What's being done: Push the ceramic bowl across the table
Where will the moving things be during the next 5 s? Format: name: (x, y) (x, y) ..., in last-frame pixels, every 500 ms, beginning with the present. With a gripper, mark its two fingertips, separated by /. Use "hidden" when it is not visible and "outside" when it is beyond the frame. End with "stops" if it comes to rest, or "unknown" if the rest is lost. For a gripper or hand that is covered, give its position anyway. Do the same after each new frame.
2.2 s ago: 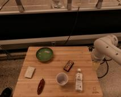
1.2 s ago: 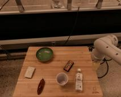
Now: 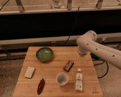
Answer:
robot's right gripper: (81, 63)/(78, 51) (76, 61)/(72, 49) (73, 60)/(68, 48) (71, 59)/(66, 48) (70, 59)/(64, 48) (69, 59)/(64, 48) (69, 59)/(63, 48) (68, 59)/(63, 48) (68, 59)/(62, 49) (68, 59)/(62, 49) (68, 59)/(61, 49)

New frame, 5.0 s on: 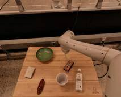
robot's right gripper: (68, 59)/(61, 49) (67, 59)/(61, 50) (67, 59)/(61, 50) (67, 60)/(60, 50) (67, 60)/(60, 51) (67, 60)/(60, 51) (66, 60)/(59, 51) (66, 60)/(59, 51) (66, 60)/(59, 52) stops

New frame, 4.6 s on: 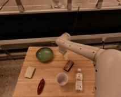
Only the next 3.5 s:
robot's right gripper: (65, 60)/(58, 52) (65, 60)/(58, 52) (64, 60)/(57, 52) (64, 60)/(57, 52) (62, 59)/(57, 53) (61, 57)/(58, 55) (58, 56)/(57, 55) (53, 57)/(53, 56)

